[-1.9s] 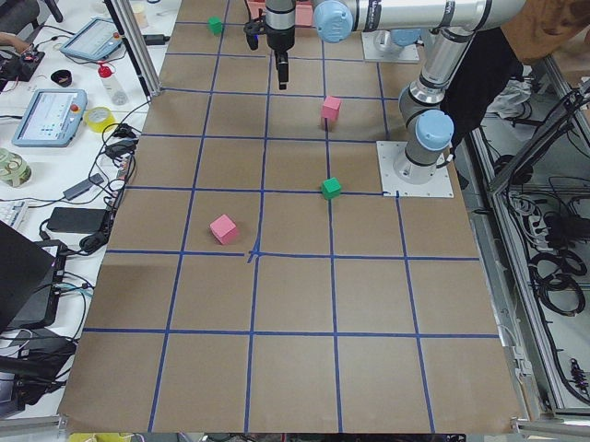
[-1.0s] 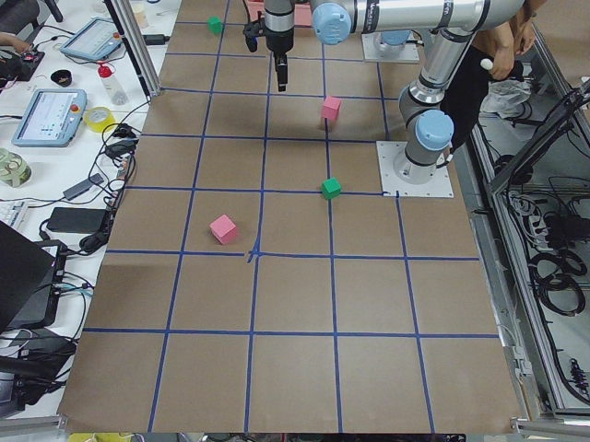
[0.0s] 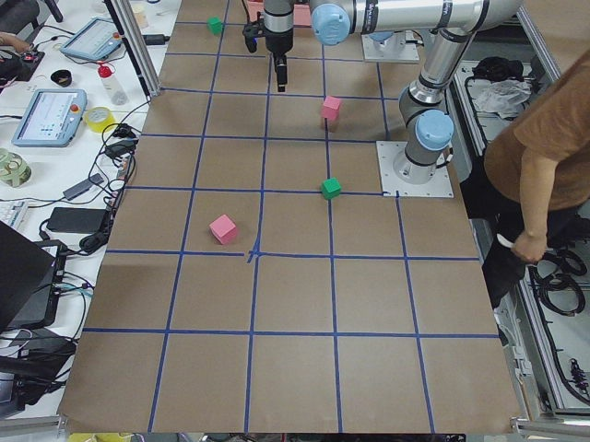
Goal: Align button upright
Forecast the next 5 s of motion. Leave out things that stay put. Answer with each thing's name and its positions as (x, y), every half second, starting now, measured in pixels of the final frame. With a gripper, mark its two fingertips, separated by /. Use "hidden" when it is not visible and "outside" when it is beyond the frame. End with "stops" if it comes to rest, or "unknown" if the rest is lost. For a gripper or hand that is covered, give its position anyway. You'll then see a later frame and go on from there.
robot's right gripper: outside (282, 4)/outside (282, 7)/outside (282, 10)/(285, 1) (282, 12)/(285, 2) (284, 14)/(286, 5) (285, 14)/(286, 8) (284, 11)/(285, 7) (279, 2)/outside outside (256, 3)/outside

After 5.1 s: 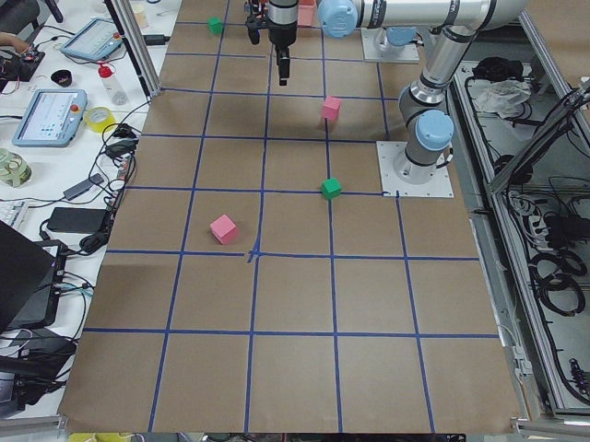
yellow-capped black push button: hidden hidden (274, 81) (274, 85) (275, 89) (276, 93) stops
robot's left gripper: (283, 86)/(280, 67) (285, 88)/(281, 69) (285, 88)/(281, 70) (285, 89)/(282, 70) (285, 89)/(282, 71) (285, 90)/(282, 72) (283, 92)/(280, 74) (280, 96)/(276, 77) (272, 100)/(268, 81) (278, 91)/(274, 73) (280, 95)/(274, 78)
robot's right gripper: (256, 11)/(257, 8) (272, 59)/(272, 54) (277, 83)/(277, 78) (278, 91)/(277, 86) (280, 95)/(279, 90) (278, 96)/(277, 91) (280, 97)/(278, 88) (274, 70)/(274, 58) (278, 14)/(280, 2) outside outside

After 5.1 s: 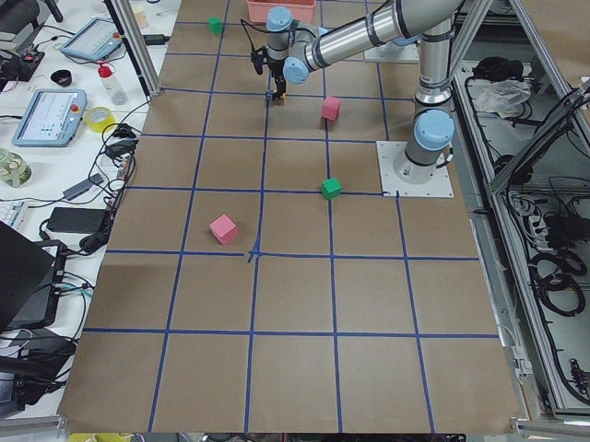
yellow-capped black push button: (276, 96) (276, 96) (276, 96) (276, 96) (276, 95) hidden hidden hidden hidden (278, 80) (278, 81)
robot's left gripper: (280, 96)/(274, 79) (287, 99)/(281, 83) (286, 101)/(281, 87) (283, 101)/(278, 88) (283, 99)/(280, 92) (282, 91)/(278, 84) (284, 74)/(277, 69) (281, 67)/(273, 63) (281, 71)/(273, 67) (284, 77)/(275, 75) (283, 81)/(274, 81)

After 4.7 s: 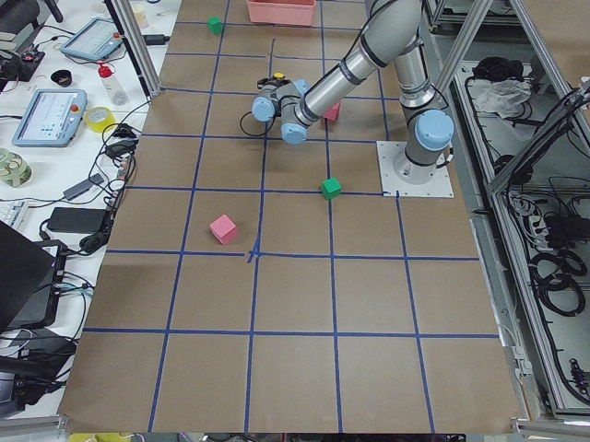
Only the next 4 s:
robot's left gripper: (284, 79)/(275, 78) (282, 81)/(274, 82) (280, 79)/(271, 80) (280, 80)/(271, 81) (281, 82)/(271, 83) (283, 80)/(263, 82) (264, 78)/(241, 77) (243, 102)/(223, 88) (241, 104)/(235, 83)

